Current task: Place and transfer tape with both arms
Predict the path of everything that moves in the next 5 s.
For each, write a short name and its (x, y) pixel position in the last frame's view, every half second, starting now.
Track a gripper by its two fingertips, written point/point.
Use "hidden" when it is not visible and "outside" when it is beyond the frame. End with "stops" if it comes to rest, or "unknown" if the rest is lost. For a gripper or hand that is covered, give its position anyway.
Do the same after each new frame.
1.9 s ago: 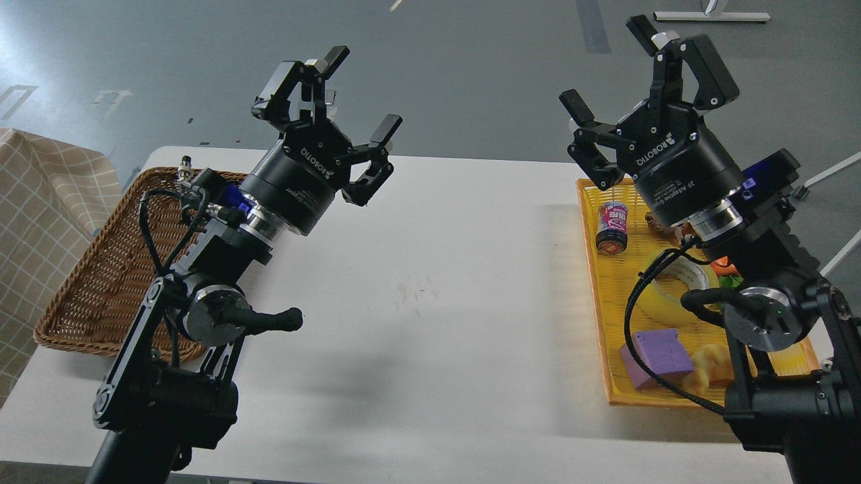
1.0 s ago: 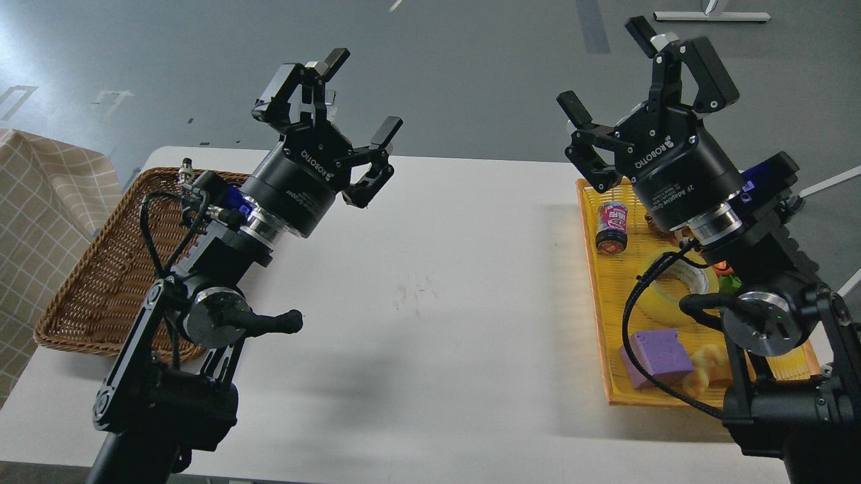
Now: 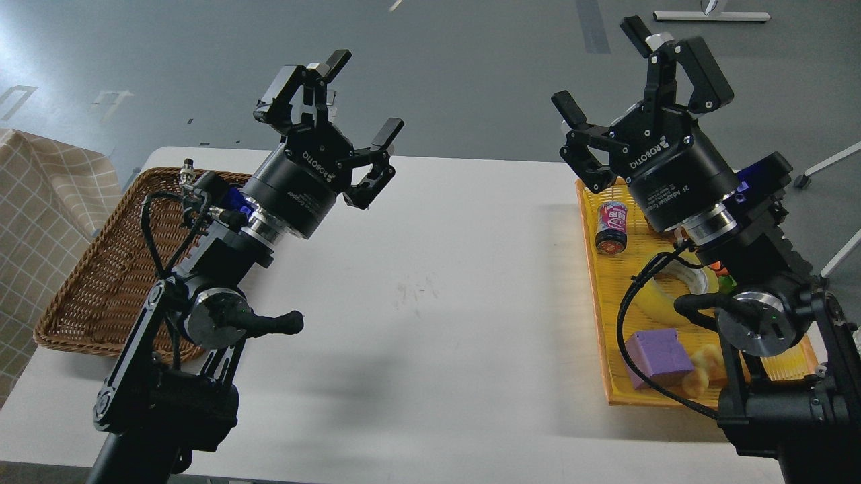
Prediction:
robot's left gripper: (344, 53)/(394, 116) (344, 56)/(393, 118) (340, 54)/(390, 116) (338, 54)/(388, 115) (331, 54)/(382, 115) stops
robot's right gripper: (628, 19)/(561, 89) (627, 23)/(561, 92) (644, 7)/(572, 78) (636, 48)/(599, 108) (643, 108)/(671, 138) (707, 141)/(743, 157) (761, 123)/(786, 152) (725, 157)/(771, 174) (688, 193)/(737, 203) (697, 227)/(752, 229) (685, 255)/(732, 260)

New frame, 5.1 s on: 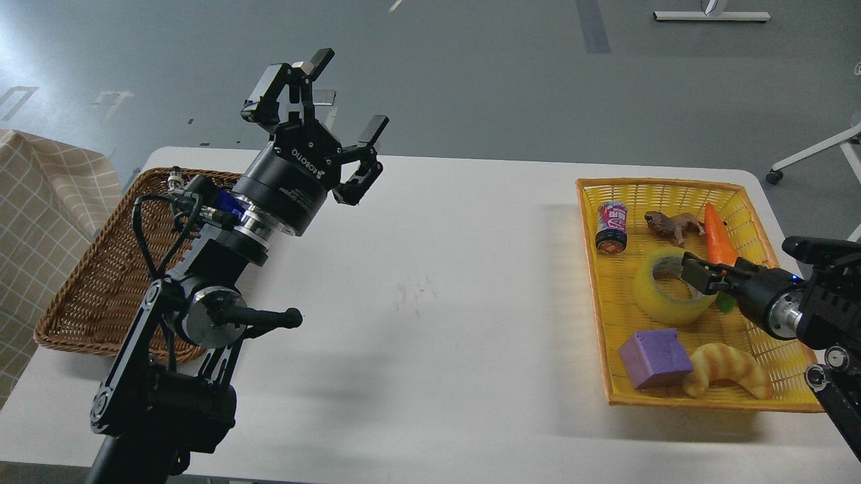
yellow tape roll: (675, 286) (675, 286) (675, 286) (674, 285) (670, 280) (660, 267) (635, 216) (541, 199) (460, 252) (455, 265) (449, 278)
robot's left gripper: (327, 52)/(378, 113) (326, 53)/(378, 113) (326, 53)/(378, 114) (327, 54)/(378, 114) (327, 54)/(378, 114) (326, 58)/(377, 118) (325, 62)/(376, 121) (324, 62)/(375, 121) (323, 62)/(374, 121) (322, 69)/(373, 127) (319, 68)/(370, 126)
robot's right gripper: (684, 257)/(729, 262) (690, 269)/(728, 274) (691, 272)/(722, 276) (691, 271)/(717, 275) (694, 271)/(703, 273) (691, 264)/(698, 265) (672, 192)/(678, 192) (554, 174)/(556, 174) (478, 252)/(480, 251) (474, 254)/(477, 253) (468, 262)/(476, 260)

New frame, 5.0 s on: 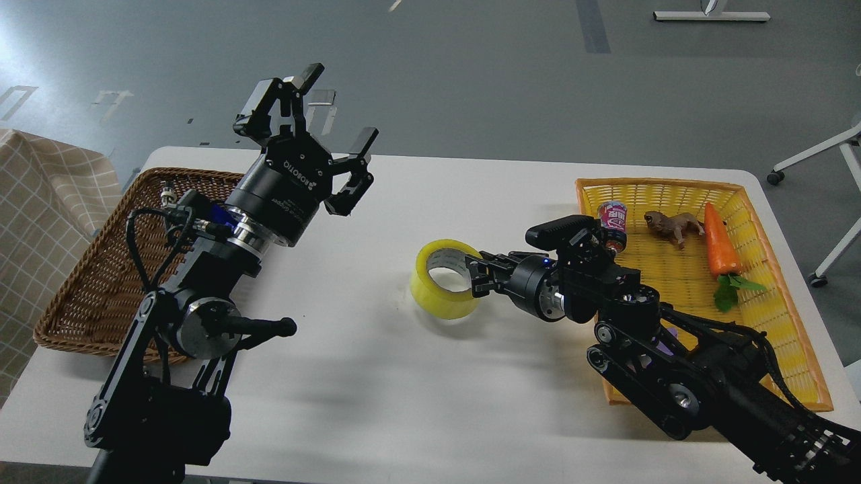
yellow tape roll: (449, 278) (455, 276) (467, 301) (461, 324) stops
robot's left gripper: (318, 68)/(369, 126) (306, 60)/(360, 118) (302, 65)/(356, 123) (294, 61)/(348, 118) (264, 13)/(323, 76) (262, 4)/(329, 67) (290, 20)/(343, 86) (386, 106)/(352, 125) (485, 254)/(440, 220) (499, 298)/(460, 262) (498, 290)/(459, 258)
robot's right gripper: (468, 262)/(476, 260) (440, 256)/(471, 248) (439, 200)/(487, 195) (556, 81)/(597, 101) outside/(630, 44) outside/(662, 18) outside/(638, 20) outside/(642, 23) outside/(655, 14) outside/(667, 15) outside/(681, 20)

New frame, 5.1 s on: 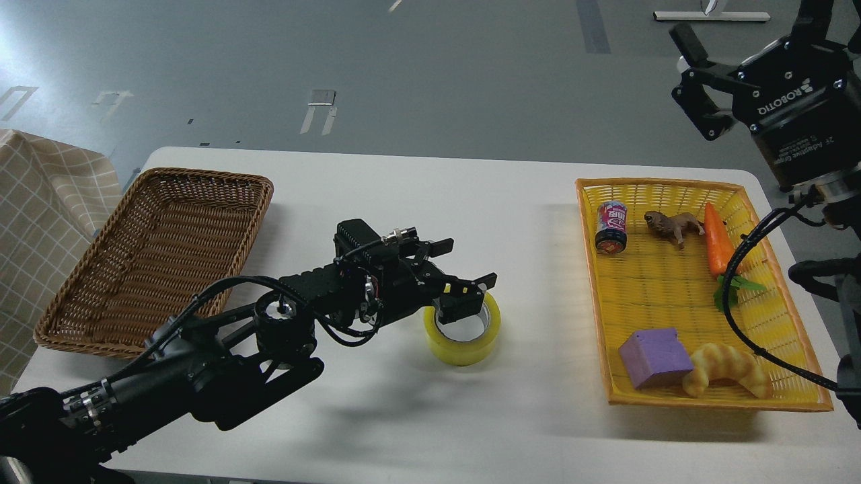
robot's left gripper: (495, 281)/(456, 249) (493, 298)/(456, 263) (485, 289)/(448, 255) (476, 311)/(441, 274) (464, 306)/(430, 270) (467, 308)/(437, 275) (462, 323)/(434, 288) (466, 321)/(441, 289) (461, 310)/(445, 290) (457, 311)/(449, 299) (447, 306)/(442, 299)
robot's right gripper: outside/(683, 20) outside/(684, 23) outside/(689, 25) outside/(692, 30) outside/(699, 40) outside/(701, 46) outside/(704, 45) outside/(710, 46) outside/(723, 49) outside/(731, 53) outside/(733, 56)

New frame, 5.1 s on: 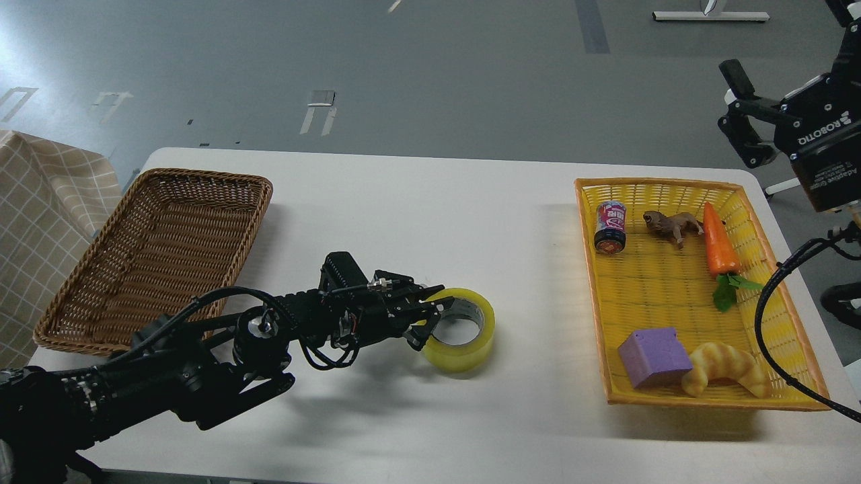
yellow tape roll: (456, 331) (447, 299) (417, 245) (323, 200) (218, 181) (148, 223) (167, 236) (182, 243) stops
robot's left gripper: (447, 305)/(441, 298) (441, 275)/(436, 268) (423, 216)/(417, 208) (329, 167)/(322, 159) (192, 151)/(182, 142) (123, 197)/(111, 191) (148, 222)/(134, 215) (163, 229)/(136, 215) (180, 142)/(131, 138) (303, 67)/(281, 94) outside
robot's right gripper: outside/(732, 56) outside/(730, 56) outside/(731, 57) outside/(724, 58) outside/(704, 61) outside/(695, 64) outside/(694, 70) outside/(694, 70) outside/(692, 66) (761, 0)/(686, 72) outside/(688, 28)

